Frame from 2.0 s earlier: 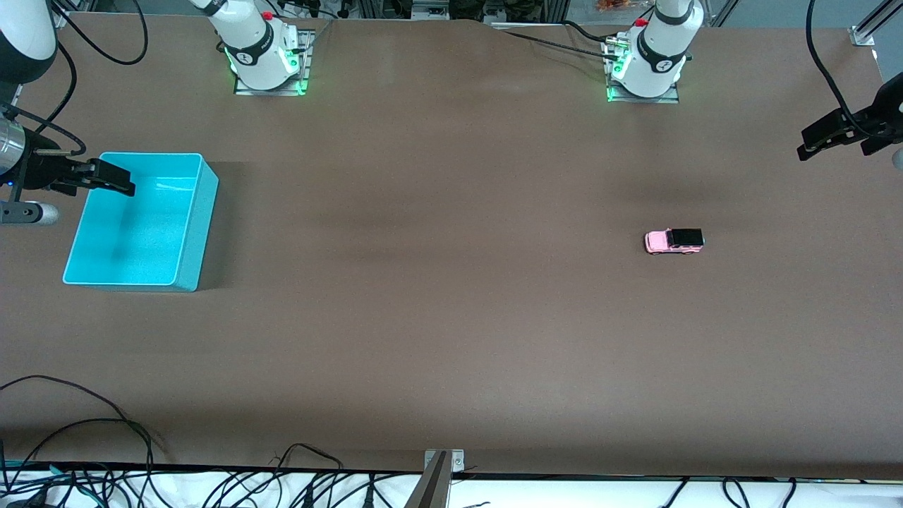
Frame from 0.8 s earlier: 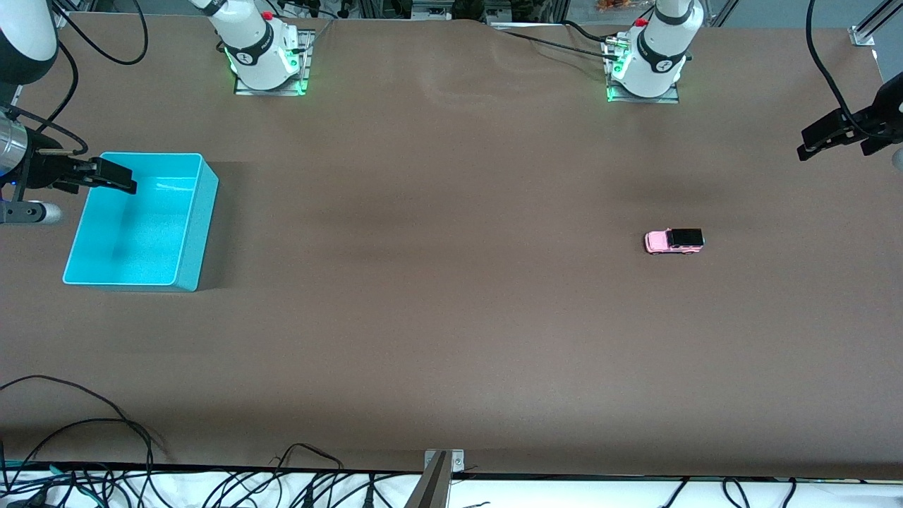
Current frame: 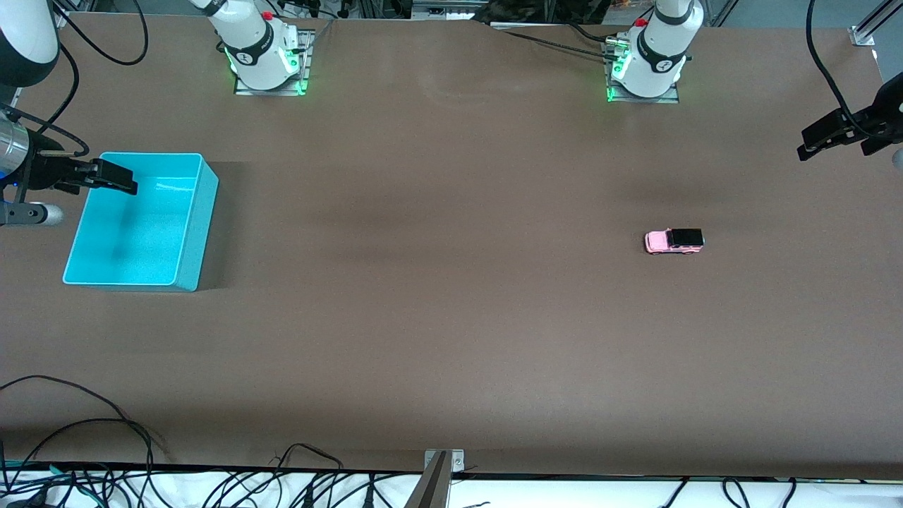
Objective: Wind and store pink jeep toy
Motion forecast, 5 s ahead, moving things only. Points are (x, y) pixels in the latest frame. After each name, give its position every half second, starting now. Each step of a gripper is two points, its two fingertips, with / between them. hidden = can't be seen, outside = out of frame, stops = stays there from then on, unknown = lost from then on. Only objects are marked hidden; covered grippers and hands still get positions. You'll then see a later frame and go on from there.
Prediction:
robot's left gripper: (802, 154)/(860, 149) (802, 154)/(860, 149) (802, 154)/(860, 149) (802, 154)/(860, 149) (801, 156)/(858, 152) (793, 166)/(849, 161) (793, 179)/(848, 174) (745, 217)/(793, 213) (728, 237)/(772, 236) (696, 231)/(736, 232) (693, 222)/(726, 245)

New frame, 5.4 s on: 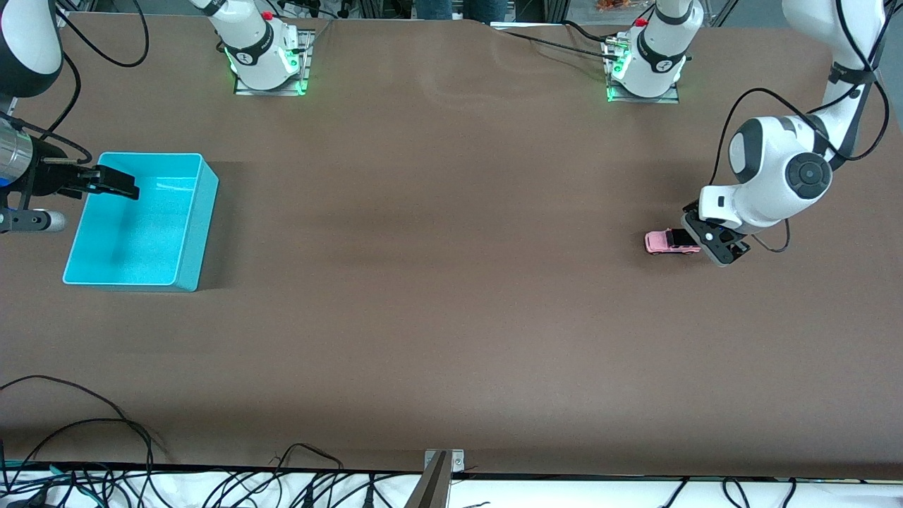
pink jeep toy: (674, 241) (674, 241) (674, 242) (674, 243) (669, 247) (665, 251) (665, 253) (666, 253) (676, 253) (686, 253) (704, 251)
robot's left gripper: (687, 224)/(711, 254) (677, 223)/(695, 255) (674, 225)/(691, 256) (673, 232)/(684, 256) (677, 242)/(681, 260) (667, 244)/(670, 262) (666, 244)/(670, 262) (667, 244)/(671, 263) (674, 244)/(679, 263) (686, 244)/(691, 262) (706, 243)/(710, 261)

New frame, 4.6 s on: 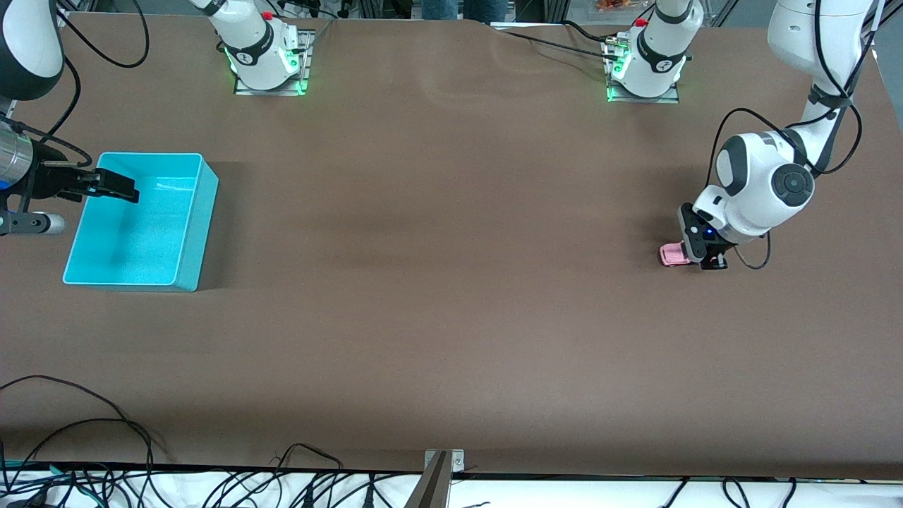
pink jeep toy: (689, 253) (708, 251) (729, 249) (748, 248) (754, 246) (749, 247) (721, 248) (658, 253) (554, 260) (445, 265) (321, 270)
robot's left gripper: (689, 244)/(695, 262) (710, 243)/(714, 261) (729, 242)/(734, 260) (753, 239)/(759, 256) (758, 238)/(764, 256) (749, 228)/(757, 260) (749, 228)/(758, 261) (749, 228)/(758, 261) (753, 238)/(763, 271) (770, 236)/(783, 270) (787, 228)/(804, 263)

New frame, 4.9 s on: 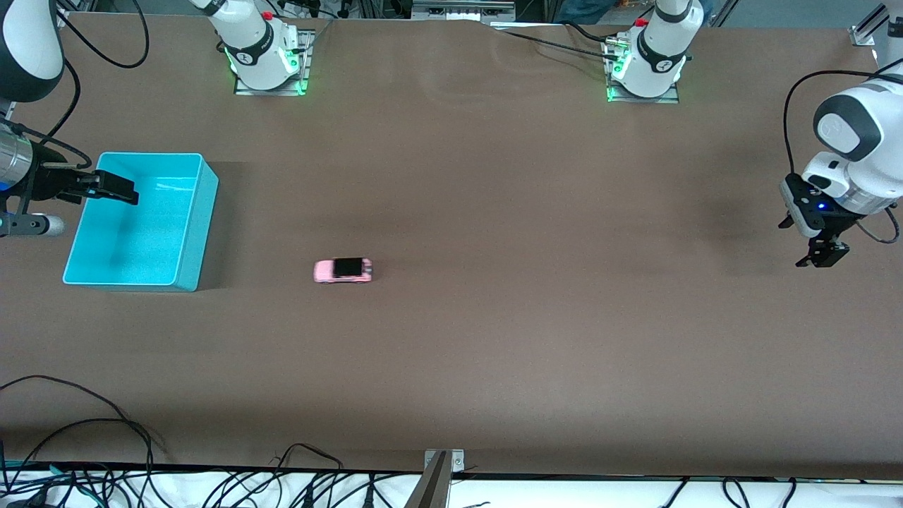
pink jeep toy: (343, 270) (227, 274) (223, 274) (223, 274) (223, 274) (223, 274) (223, 274) (222, 275) (223, 277) (212, 269) (179, 242)
robot's left gripper: (784, 229)/(800, 264) (802, 219)/(823, 253) (803, 218)/(825, 252) (802, 217)/(830, 253) (791, 213)/(825, 251) (766, 203)/(810, 237) (769, 186)/(823, 211) (776, 161)/(838, 173) (789, 142)/(854, 142) (786, 148)/(849, 142) (799, 150)/(856, 142)
robot's right gripper: (83, 198)/(133, 199) (83, 199)/(134, 200) (84, 201)/(135, 202) (105, 224)/(155, 211) (152, 270)/(181, 233) (196, 297)/(205, 258) (218, 297)/(222, 259) (223, 291)/(226, 256) (222, 285)/(224, 265) (215, 289)/(217, 267) (146, 257)/(148, 233)

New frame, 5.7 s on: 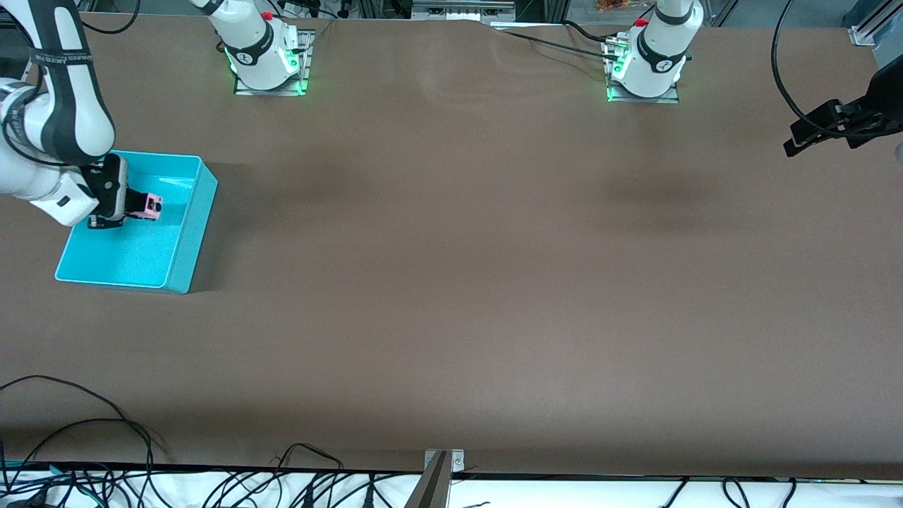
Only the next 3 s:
pink jeep toy: (133, 205) (144, 202) (155, 200) stops
robot's right gripper: (134, 216)/(136, 195) (148, 206)/(150, 187) (157, 210)/(160, 186) (136, 234)/(140, 196) (100, 240)/(124, 201) (98, 219)/(143, 203) (85, 201)/(136, 203)

